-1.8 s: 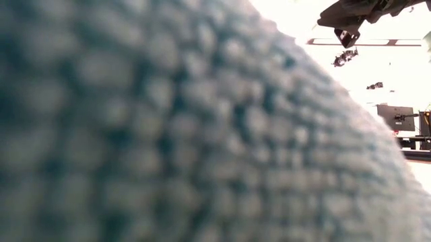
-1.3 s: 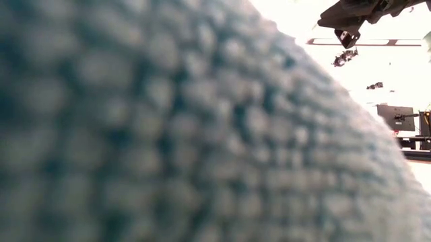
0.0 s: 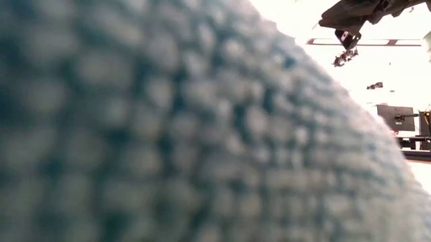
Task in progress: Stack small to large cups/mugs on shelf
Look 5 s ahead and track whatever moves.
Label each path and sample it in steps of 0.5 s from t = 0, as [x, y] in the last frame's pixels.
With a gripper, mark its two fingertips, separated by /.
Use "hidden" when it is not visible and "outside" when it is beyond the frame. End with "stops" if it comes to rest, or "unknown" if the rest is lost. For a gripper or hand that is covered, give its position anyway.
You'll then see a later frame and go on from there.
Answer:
robot's left gripper: [184, 75]/[184, 75] [184, 75]/[184, 75] [185, 70]/[186, 70] [183, 64]/[184, 63] [183, 34]/[184, 31] outside outside outside outside outside outside
robot's right gripper: [321, 20]/[319, 25] [322, 21]/[320, 26] [323, 21]/[321, 26] [323, 21]/[321, 26] [321, 20]/[319, 25] [318, 14]/[316, 19] [317, 11]/[315, 16] [317, 9]/[315, 15] [317, 10]/[315, 15] [316, 4]/[313, 10] [317, 1]/[315, 7]

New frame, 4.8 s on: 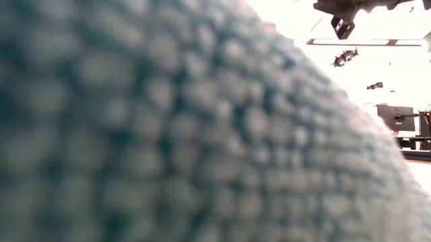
robot's left gripper: outside outside outside [151, 0]/outside [141, 1]/outside [131, 6]/outside [122, 14]/[118, 4] [119, 25]/[115, 15] [117, 31]/[114, 22] [116, 34]/[113, 24] [115, 37]/[112, 28]
robot's right gripper: [316, 2]/[314, 8] [317, 1]/[315, 6] [317, 0]/[315, 6] [317, 0]/[315, 6] outside outside outside outside outside outside/[429, 27] outside

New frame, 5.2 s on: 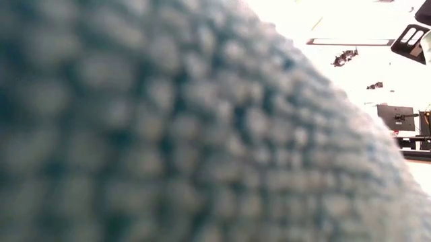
robot's right gripper: outside outside outside/[423, 17] outside outside outside outside outside outside outside outside

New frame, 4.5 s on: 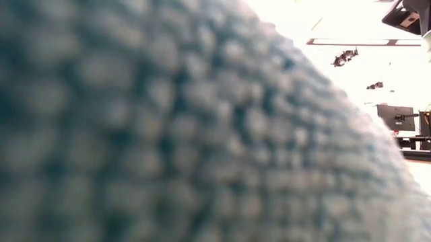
light green cup: [428, 46] [428, 46] [428, 46] [427, 50] [420, 67] [392, 65] [352, 44] [312, 23] [294, 14] [280, 10] [271, 9]
robot's right gripper: outside outside outside outside [428, 45]/[428, 45] [385, 28]/[385, 28] [341, 9]/[341, 9] [309, 2]/[309, 2] [292, 15]/[292, 15] [282, 22]/[282, 22] [257, 27]/[257, 27]

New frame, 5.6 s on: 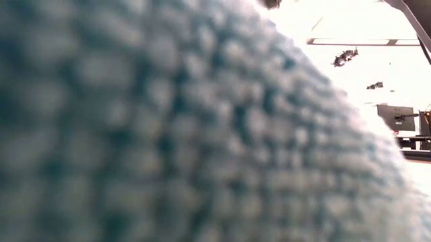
robot's right gripper: [244, 46]/[244, 46] [240, 49]/[240, 49] [236, 62]/[236, 62] [240, 64]/[240, 64] [240, 64]/[240, 64] [240, 64]/[240, 64] [239, 63]/[240, 64] [238, 63]/[241, 65] [244, 51]/[246, 54] [261, 22]/[263, 26] outside/[261, 2]

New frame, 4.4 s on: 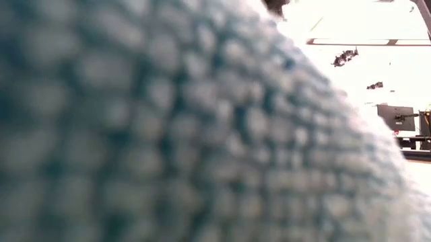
robot's right gripper: [256, 28]/[258, 31] [264, 1]/[265, 6] outside [210, 25]/[210, 29] [205, 57]/[205, 61] [204, 64]/[204, 66] [204, 65]/[204, 67] [205, 65]/[205, 68] [203, 64]/[203, 67] [203, 70]/[203, 73] [203, 75]/[204, 78]

